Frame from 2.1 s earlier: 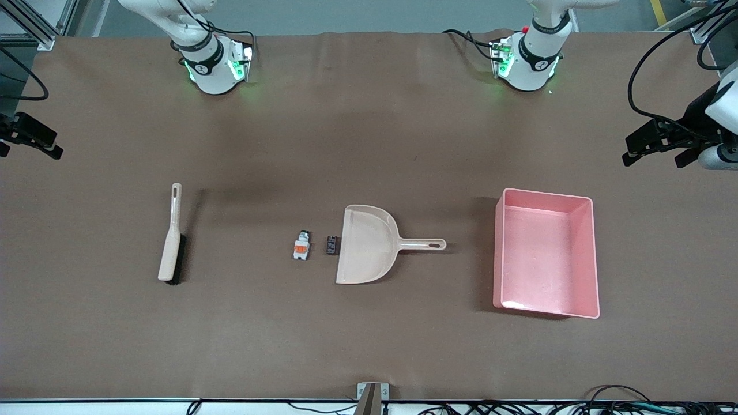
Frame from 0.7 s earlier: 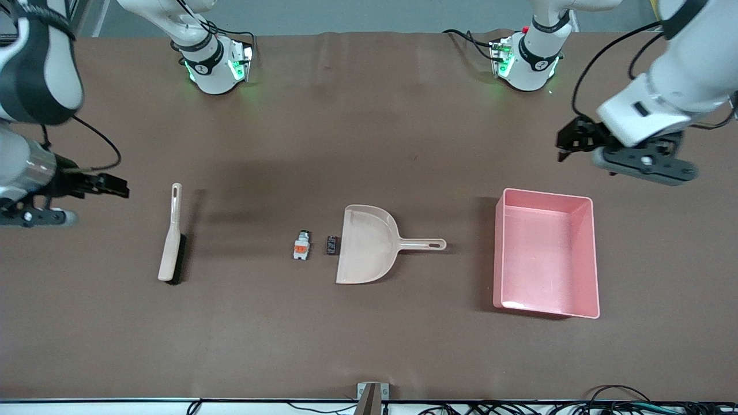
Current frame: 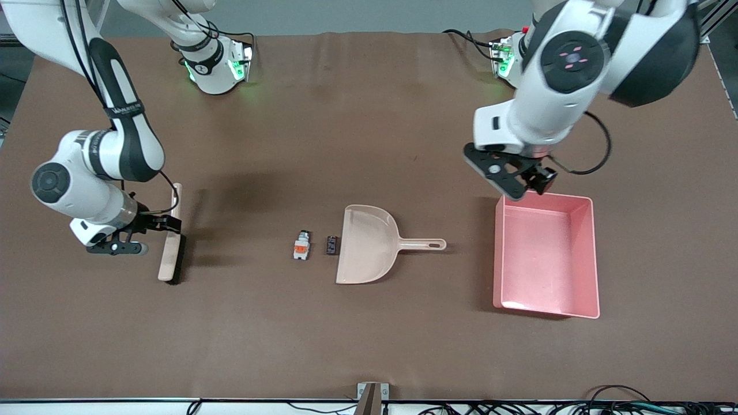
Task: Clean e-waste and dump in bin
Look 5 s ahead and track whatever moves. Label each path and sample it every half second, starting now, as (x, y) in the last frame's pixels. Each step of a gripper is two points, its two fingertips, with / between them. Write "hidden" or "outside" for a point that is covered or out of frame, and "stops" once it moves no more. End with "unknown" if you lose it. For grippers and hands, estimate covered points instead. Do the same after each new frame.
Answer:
beige hand brush: (173, 236) (173, 236) (173, 236) (182, 236) (190, 236) (219, 233) (252, 229) (271, 225) (288, 221) (309, 216) (325, 213)
white and orange electronic part: (301, 246) (301, 246) (301, 246) (301, 246) (301, 246) (301, 246) (301, 246) (301, 246) (303, 245) (319, 243) (335, 242)
small black capacitor: (332, 246) (332, 246) (332, 246) (332, 246) (332, 246) (332, 246) (332, 246) (332, 246) (332, 246) (333, 246) (356, 249)
robot's left gripper: (491, 160)/(523, 189) (489, 187)/(502, 223) (466, 203)/(467, 238) (447, 220)/(446, 253) (431, 225)/(428, 256) (420, 226)/(418, 256) (412, 225)/(409, 255) (409, 232)/(407, 255) (408, 236)/(406, 252) stops
robot's right gripper: (146, 230)/(178, 230) (158, 232)/(187, 232) (165, 233)/(186, 233) (170, 234)/(182, 234) (183, 234)/(195, 234) (216, 229)/(228, 230) (247, 226)/(259, 226) (269, 221)/(280, 222) (284, 218)/(295, 219) (306, 214)/(317, 215) (327, 210)/(339, 210)

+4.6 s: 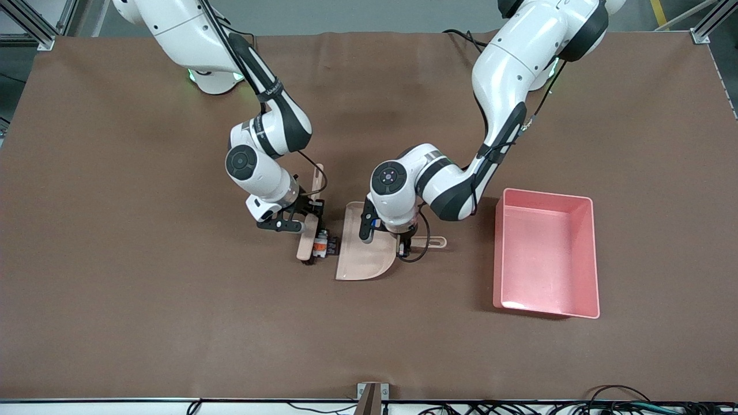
beige hand brush: (311, 216) (327, 212) (343, 209) (340, 208) (287, 223) (222, 238) (181, 237) (172, 230) (173, 228) (172, 228) (177, 225)
beige dustpan: (376, 242) (376, 242) (376, 242) (376, 242) (378, 244) (381, 246) (443, 240) (518, 231) (575, 224) (611, 224) (601, 227)
white and orange electronic part: (321, 243) (336, 242) (352, 241) (354, 241) (355, 243) (355, 245) (412, 240) (483, 233) (537, 224) (566, 225) (518, 219)
small black capacitor: (333, 246) (359, 249) (384, 253) (388, 254) (390, 256) (391, 258) (447, 250) (508, 241) (550, 231) (579, 231) (542, 239)
robot's left gripper: (408, 240)/(407, 251) (408, 240)/(407, 251) (408, 240)/(407, 251) (408, 240)/(407, 251) (410, 242)/(410, 253) (412, 241)/(413, 252) (483, 226)/(485, 240) (556, 232)/(557, 246) (626, 219)/(627, 232) (657, 223)/(656, 236) (648, 223)/(645, 237)
robot's right gripper: (308, 213)/(319, 214) (329, 210)/(340, 210) (343, 205)/(354, 206) (339, 204)/(350, 206) (285, 219)/(296, 221) (218, 235)/(231, 236) (173, 233)/(186, 233) (167, 225)/(179, 226) (169, 224)/(180, 225) (167, 224)/(180, 225) (163, 224)/(182, 225)

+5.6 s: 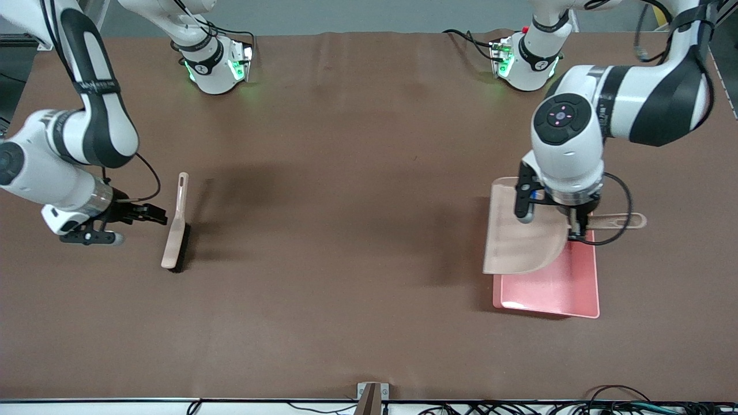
beige dustpan: (539, 225) (462, 230) (404, 232) (384, 233) (383, 235) (393, 233) (409, 231) stops
robot's left gripper: (580, 221)/(579, 235) (495, 240)/(494, 253) (431, 228)/(430, 240) (413, 228)/(413, 239) (415, 232)/(415, 242) (425, 236)/(425, 246) (449, 233)/(448, 243) (448, 229)/(448, 239) (445, 223)/(445, 243) (440, 212)/(448, 242) (436, 205)/(469, 227)
robot's right gripper: (131, 220)/(163, 221) (88, 191)/(125, 190) (38, 157)/(81, 161) (28, 156)/(72, 160) (27, 153)/(71, 157) (29, 151)/(73, 155) (28, 151)/(72, 155) (28, 151)/(72, 155) (17, 150)/(66, 155) stops

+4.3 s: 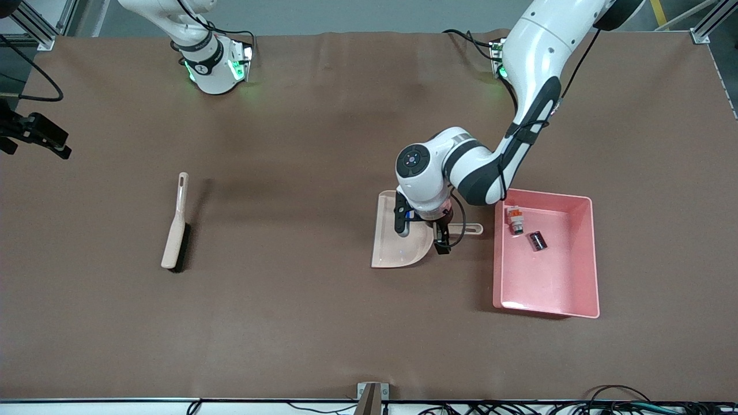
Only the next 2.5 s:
robot's left gripper: (445, 220)/(447, 249) (430, 207)/(453, 234) (487, 201)/(533, 215) (610, 166)/(657, 167) (634, 160)/(683, 157) (657, 155)/(713, 157)

